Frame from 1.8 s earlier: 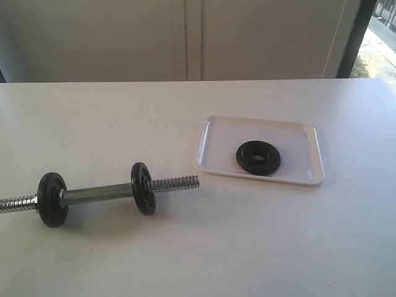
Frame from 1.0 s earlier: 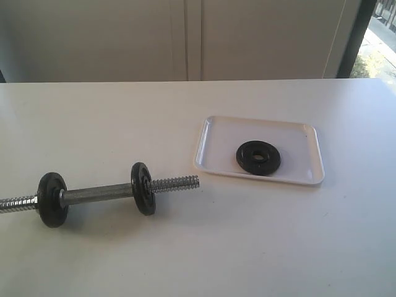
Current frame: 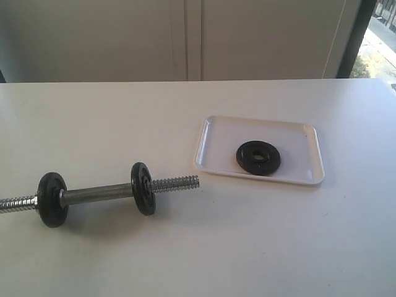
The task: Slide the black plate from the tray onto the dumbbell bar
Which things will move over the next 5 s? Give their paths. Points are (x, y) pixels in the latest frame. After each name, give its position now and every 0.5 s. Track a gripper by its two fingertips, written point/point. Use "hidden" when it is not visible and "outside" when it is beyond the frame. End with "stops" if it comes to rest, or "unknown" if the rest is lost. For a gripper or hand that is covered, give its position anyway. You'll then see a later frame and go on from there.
robot's left gripper: outside outside (16, 162)/(19, 163) (80, 173)/(80, 175) (113, 162)/(117, 197) (123, 184)/(124, 217) (121, 185)/(121, 219) (109, 184)/(111, 217) (112, 185)/(114, 217) (114, 191)/(115, 215) (117, 194)/(119, 211)

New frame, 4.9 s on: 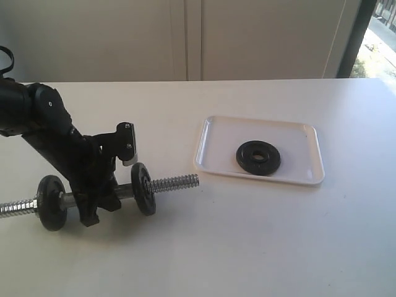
black weight plate: (259, 158) (259, 158) (259, 158) (259, 158) (259, 158) (259, 158) (259, 158) (259, 158) (260, 157) (273, 147) (256, 142)
robot's right gripper: outside outside outside outside (247, 115)/(247, 115) (225, 152)/(267, 134) (237, 163)/(280, 150) (234, 168)/(276, 157) (238, 172)/(277, 161) (248, 155)/(290, 145) (217, 140)/(251, 146)

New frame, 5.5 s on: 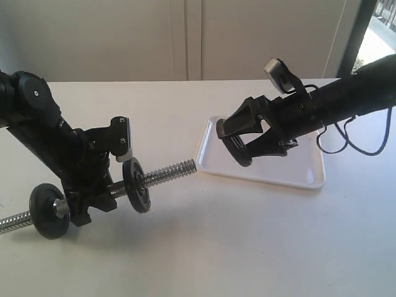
black weight plate: (235, 143) (222, 149) (209, 155) (195, 161) (179, 168) (163, 174) (152, 177) (150, 176) (152, 181) stops
robot's right gripper: (215, 133)/(238, 153) (194, 140)/(215, 163) (180, 148)/(202, 171) (179, 153)/(201, 178) (156, 153)/(179, 179) (135, 164)/(162, 189) (129, 164)/(157, 190) (126, 168)/(156, 195) (163, 158)/(186, 186) (207, 160)/(222, 175) (248, 92)/(248, 92)

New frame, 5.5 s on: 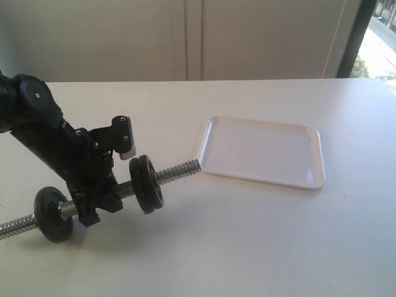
black weight plate: (152, 182) (153, 190) (153, 193) (153, 189) (151, 184) stops
robot's left gripper: (118, 191)/(122, 207) (119, 193)/(122, 210) (119, 199)/(122, 216) (115, 170)/(126, 206) (94, 108)/(110, 121) (88, 91)/(90, 92) (88, 91)/(90, 92) (88, 91)/(90, 92) (88, 91)/(90, 92) (60, 71)/(62, 73) outside
robot's right gripper: outside outside (392, 58)/(392, 58) stops

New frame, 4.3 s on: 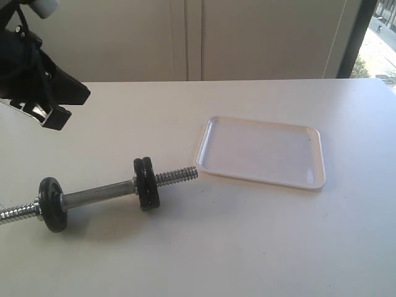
robot's left gripper: (81, 91)/(83, 93) outside outside outside outside outside outside stops
robot's right gripper: (392, 58)/(392, 58) (392, 58)/(392, 58) (392, 58)/(392, 58) (392, 58)/(392, 58) (392, 58)/(392, 58) (392, 58)/(392, 58) (392, 58)/(392, 58) (392, 58)/(392, 58) (385, 57)/(385, 57) outside outside

